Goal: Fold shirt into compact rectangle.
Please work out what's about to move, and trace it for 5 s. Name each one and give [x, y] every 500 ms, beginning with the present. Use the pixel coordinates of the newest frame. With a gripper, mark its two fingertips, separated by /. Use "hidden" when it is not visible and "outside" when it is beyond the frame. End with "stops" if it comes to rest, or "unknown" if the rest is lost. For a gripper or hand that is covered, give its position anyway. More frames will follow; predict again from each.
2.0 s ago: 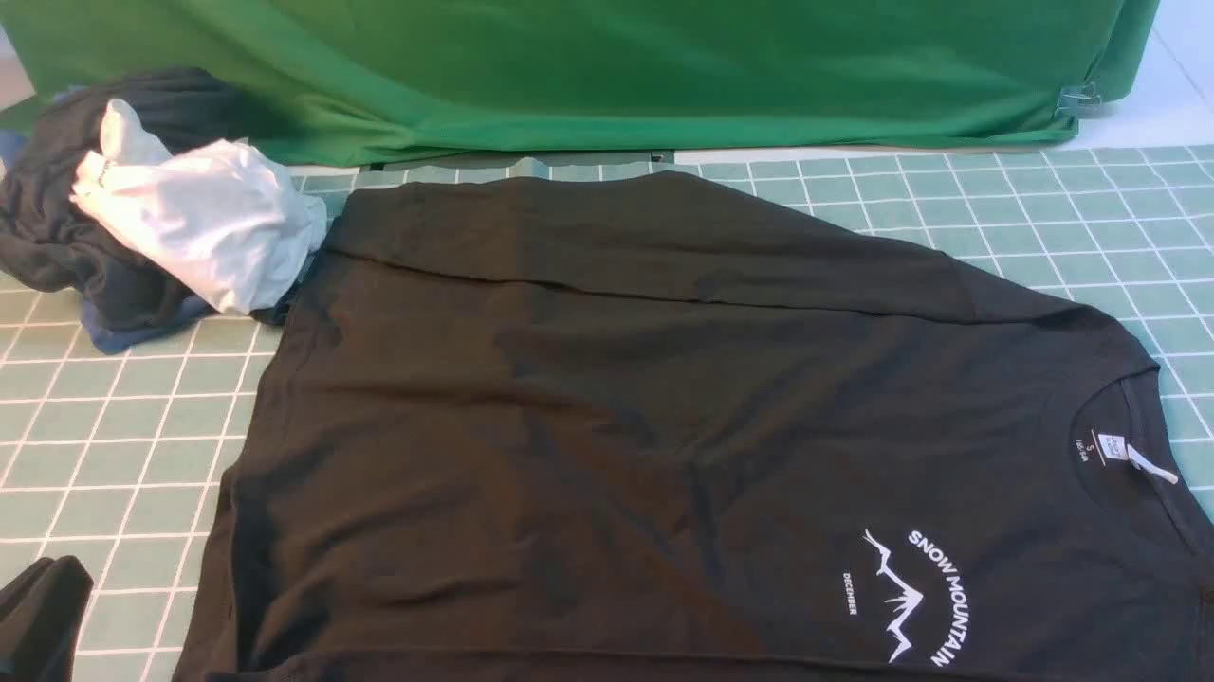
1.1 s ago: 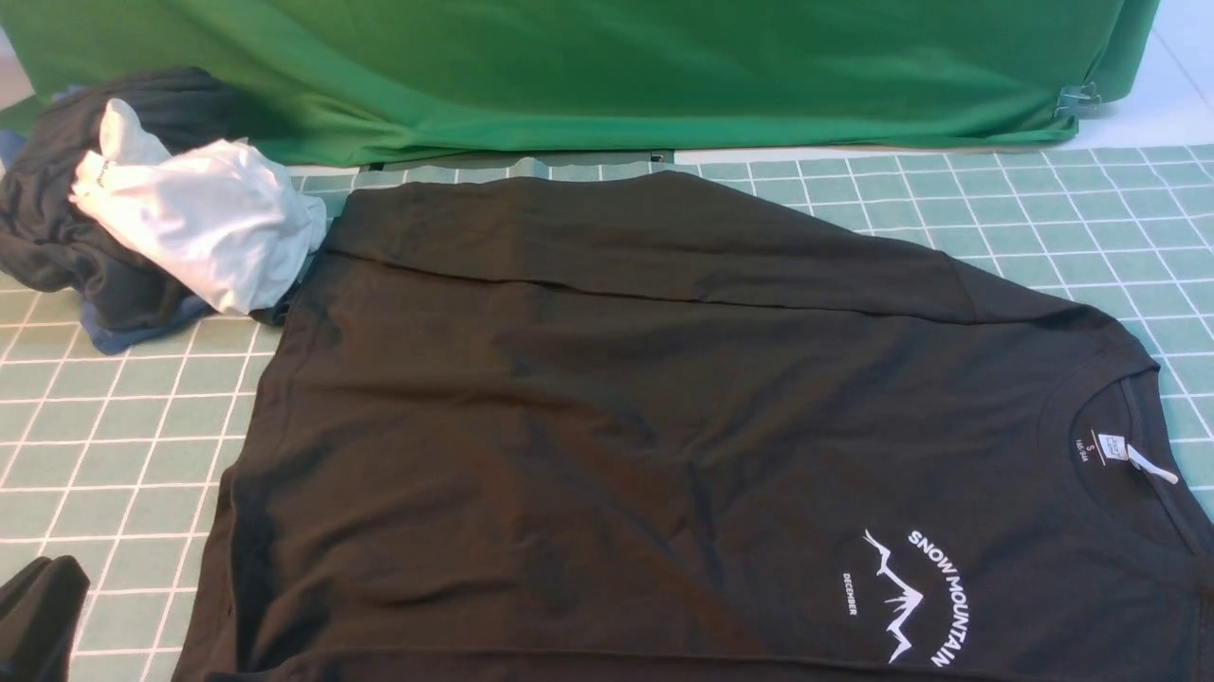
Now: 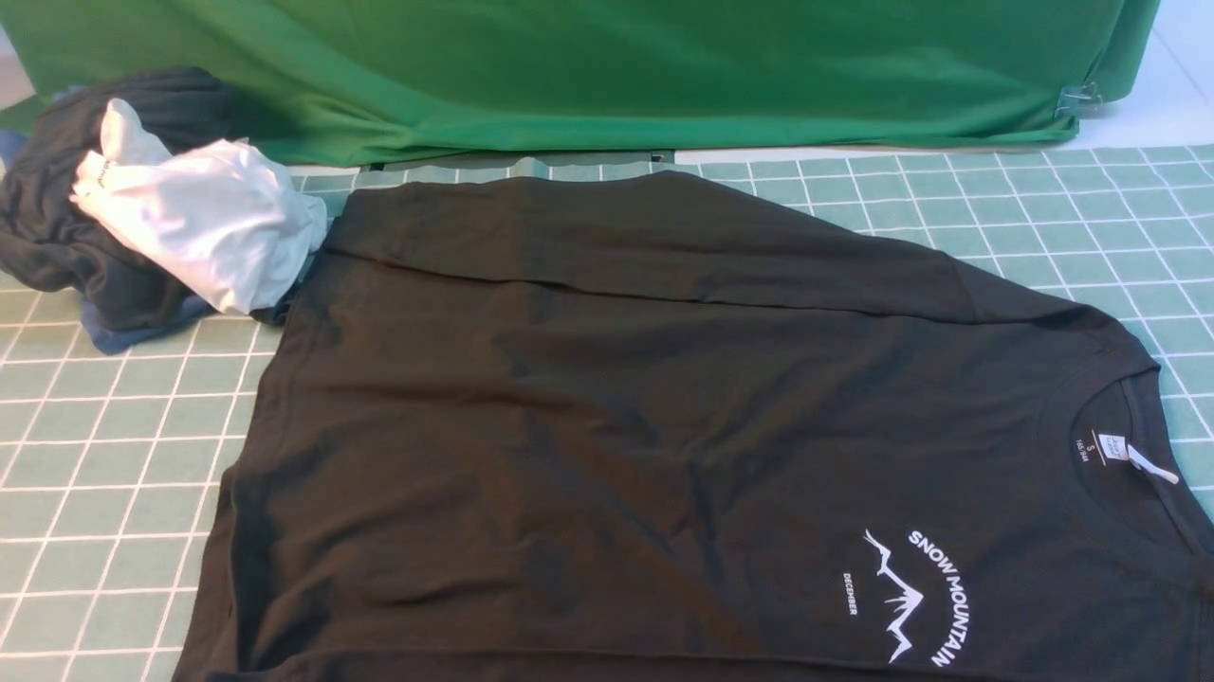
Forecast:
robot's left gripper: outside [233, 568]/[234, 568] [231, 632]/[231, 632] [120, 650]/[120, 650] [231, 589]/[231, 589] outside [147, 648]/[147, 648] [209, 655]/[210, 655] outside outside [218, 680]/[219, 680]
robot's right gripper: outside outside [1183, 344]/[1187, 342] [1184, 322]/[1189, 319] [1184, 322]/[1190, 318] [1182, 320]/[1193, 315] [1182, 321]/[1194, 315] [1182, 322]/[1195, 314] stops

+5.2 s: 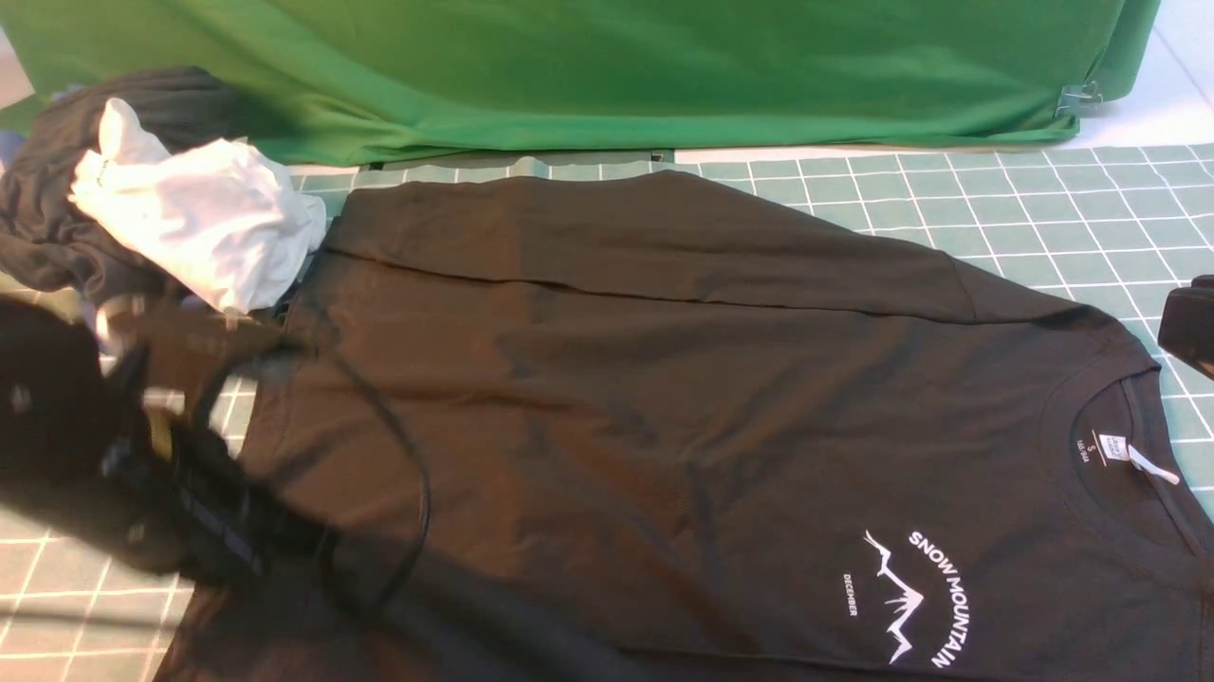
black long-sleeved shirt: [664, 464] [664, 461] [664, 458] [664, 458] [664, 458] [665, 459] [668, 460] [696, 473] [706, 481] stops
robot's left gripper: [249, 562]/[250, 562] [244, 316]/[245, 316] [277, 360]/[285, 361] [229, 342]/[279, 349] [256, 538]/[256, 538] [242, 560]/[242, 560] [242, 554]/[244, 554] [241, 567]/[242, 566] [256, 534]/[257, 534] [314, 295]/[315, 295] [340, 261]/[372, 252]
robot's right gripper: [1182, 314]/[1198, 305] [1183, 306]/[1199, 298] [1177, 326]/[1195, 318] [1100, 468]/[1126, 449] outside/[914, 658] outside/[842, 656] outside outside outside outside outside

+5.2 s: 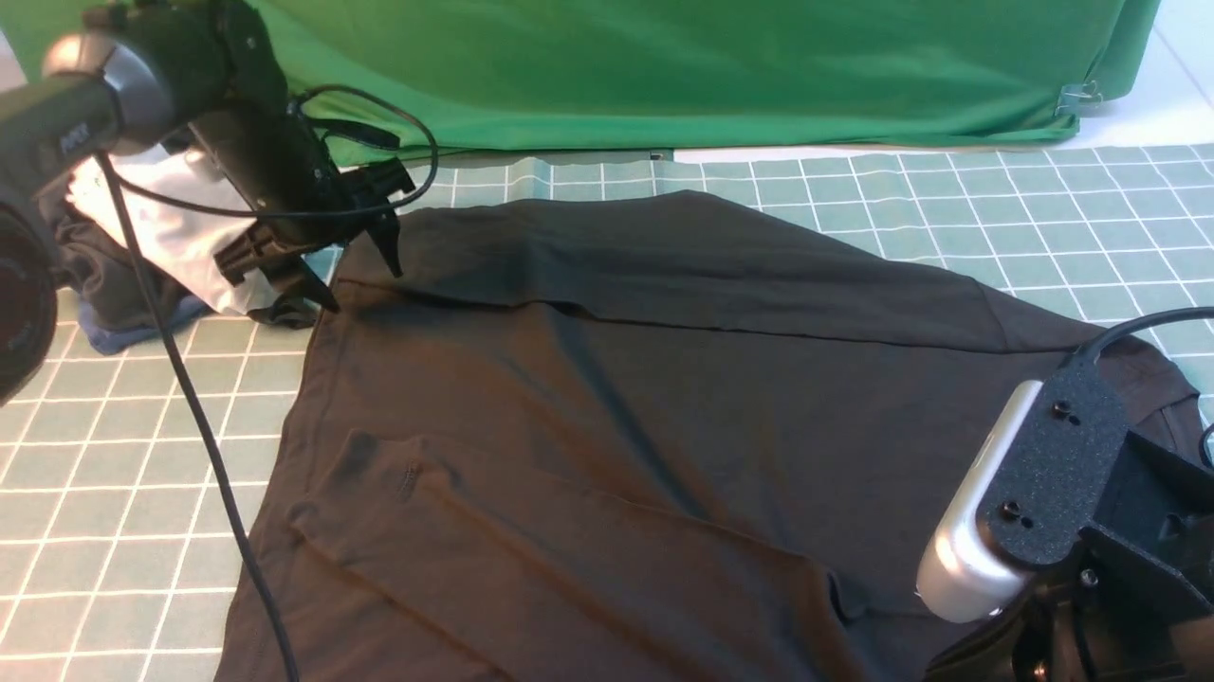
black long-sleeved shirt: [706, 481] [706, 481] [706, 482] [706, 483] [706, 483] [706, 483] [706, 485] [706, 498] [706, 504] stops
robot's left gripper: [341, 299]/[391, 271] [353, 288]/[408, 249] [384, 268]/[390, 265] [364, 243]/[366, 243] [362, 235]/[371, 231] [358, 245]/[379, 236] [361, 228]/[364, 228] [300, 205]/[302, 205] [288, 496]/[291, 495] [254, 658]/[298, 646] outside
robot's right gripper: outside outside outside outside outside/[945, 680] outside/[946, 678] outside/[942, 665] [1064, 363]/[1067, 360] [1095, 324]/[1098, 322] [1064, 328]/[1067, 326] [1051, 313]/[1055, 311]

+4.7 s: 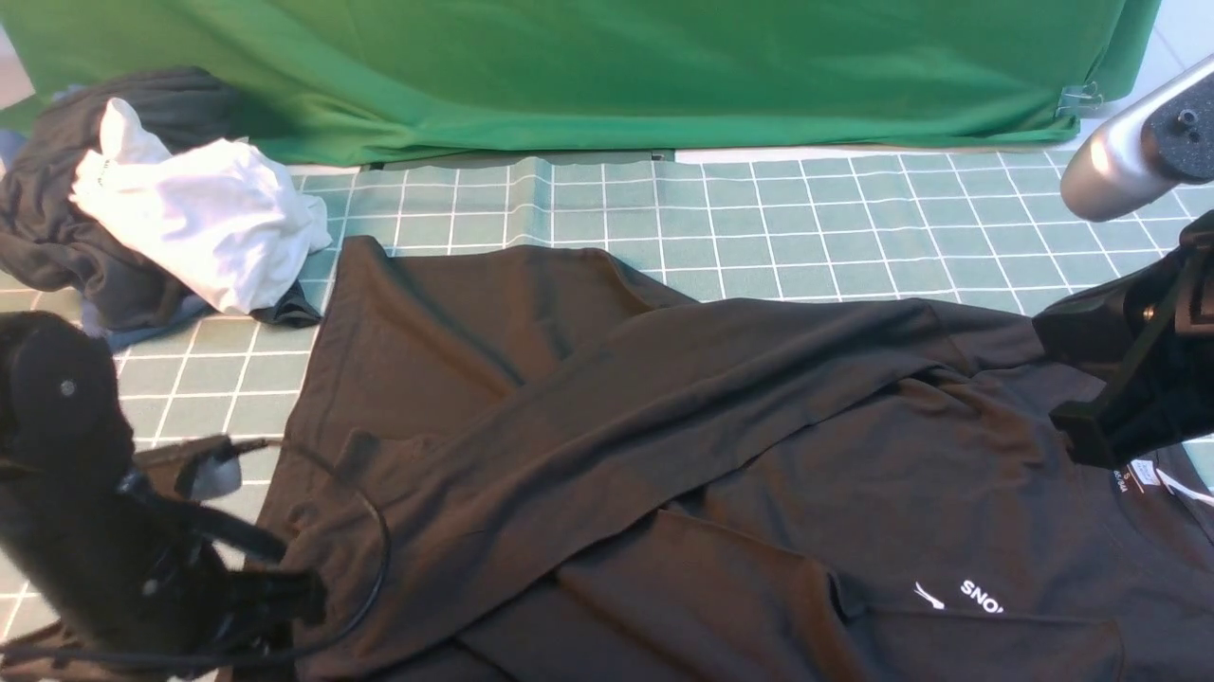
robot's right gripper: [1061, 326]/[1065, 323] [1041, 299]/[1044, 297] [1037, 296]/[1041, 293] [1098, 364]/[1102, 360] [1110, 447]/[1113, 442] [1084, 433]/[1087, 428] [1084, 434]/[1088, 427] [1101, 458]/[1105, 450] [1118, 486]/[1121, 478] [1104, 490]/[1106, 482] [1088, 471]/[1091, 464]

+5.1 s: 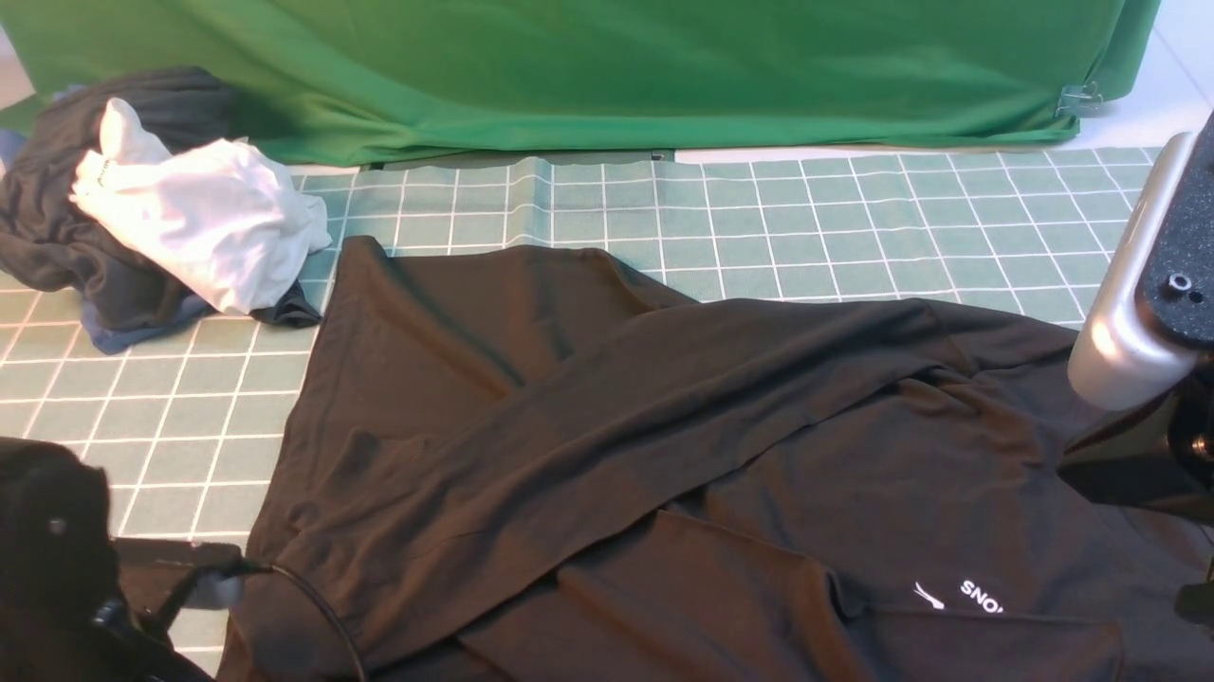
black long-sleeved shirt: [706, 511] [706, 511] [703, 511] [700, 512] [696, 513] [697, 511] [700, 502] [707, 452] [715, 402] [722, 363] [725, 368]
robot's left gripper: outside outside outside outside outside outside [193, 585]/[195, 585] [261, 342]/[263, 342] [314, 206]/[315, 206] [316, 224]/[327, 222] [321, 175]/[354, 173]
robot's right gripper: [1088, 471]/[1091, 464] [1088, 471]/[1091, 463] [1087, 466]/[1091, 456] outside/[997, 674] outside outside outside [866, 375]/[869, 367] [812, 256]/[815, 250] [777, 261]/[800, 226] [817, 170]/[836, 154]

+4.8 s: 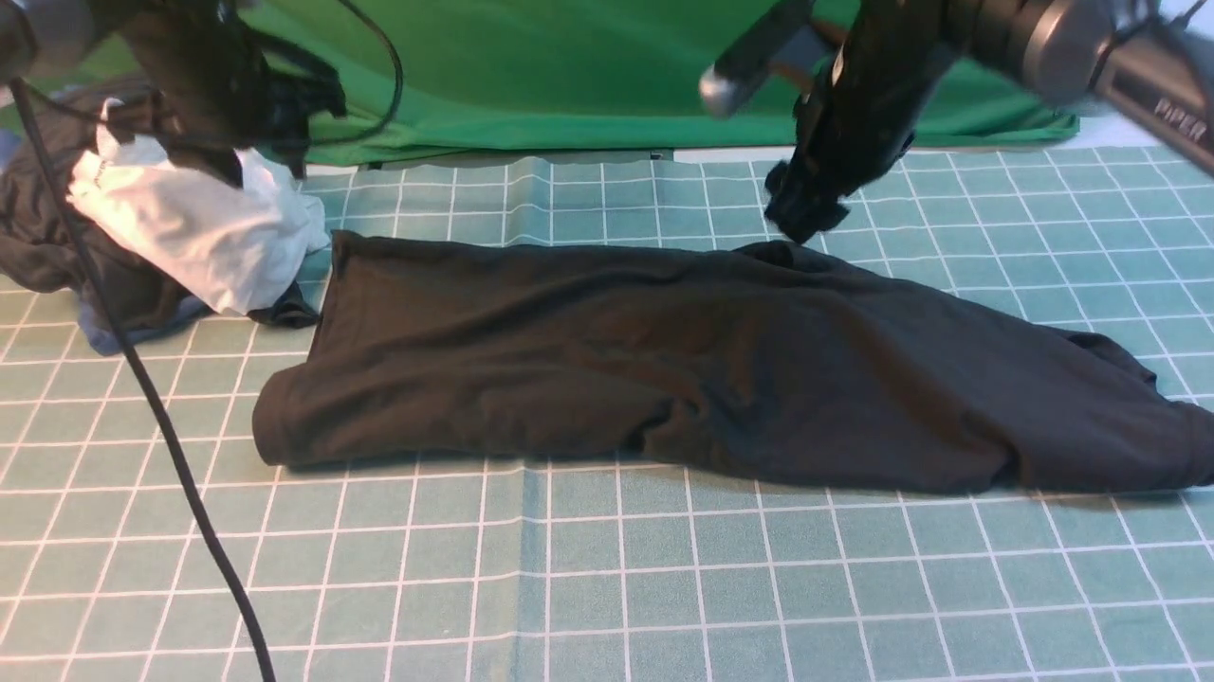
black long-sleeved shirt: [725, 368] [725, 368] [725, 375] [730, 381] [735, 387] [743, 396] [755, 409] stops
robot's left gripper: [249, 174]/[300, 169] [413, 258]/[415, 258] [423, 413]/[424, 413] [400, 411]/[401, 411] [412, 414]/[413, 414] [455, 447]/[456, 448] [443, 387]/[444, 387] [434, 362]/[435, 362] stops
robot's right gripper: [797, 229]/[835, 188] [909, 134]/[911, 132] [1184, 331]/outside [1136, 399]/[1206, 409] [1202, 374]/[1208, 375] outside [1187, 351]/outside [1109, 393]/[1160, 386] [1102, 399]/[1146, 393] [1164, 332]/[1167, 331] [1141, 361]/[1177, 352]

